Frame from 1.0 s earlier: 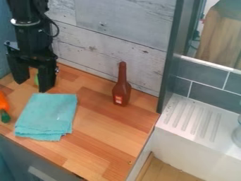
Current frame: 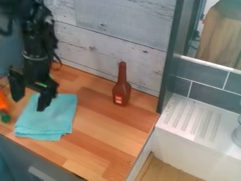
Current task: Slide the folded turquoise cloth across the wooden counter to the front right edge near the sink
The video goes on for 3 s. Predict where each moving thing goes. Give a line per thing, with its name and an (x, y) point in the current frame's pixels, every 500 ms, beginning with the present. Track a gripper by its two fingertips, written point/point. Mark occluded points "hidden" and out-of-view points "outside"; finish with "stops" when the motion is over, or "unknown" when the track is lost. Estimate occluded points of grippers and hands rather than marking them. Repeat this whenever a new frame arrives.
folded turquoise cloth: (47, 116) (53, 119) (59, 122) (74, 128) (95, 136) (107, 156) (104, 156)
black robot gripper: (17, 101)/(40, 111) (29, 108)/(49, 118) (41, 116)/(59, 126) (58, 122)/(75, 133) (78, 128)/(96, 140) (89, 143)/(107, 158) (83, 134)/(103, 149)

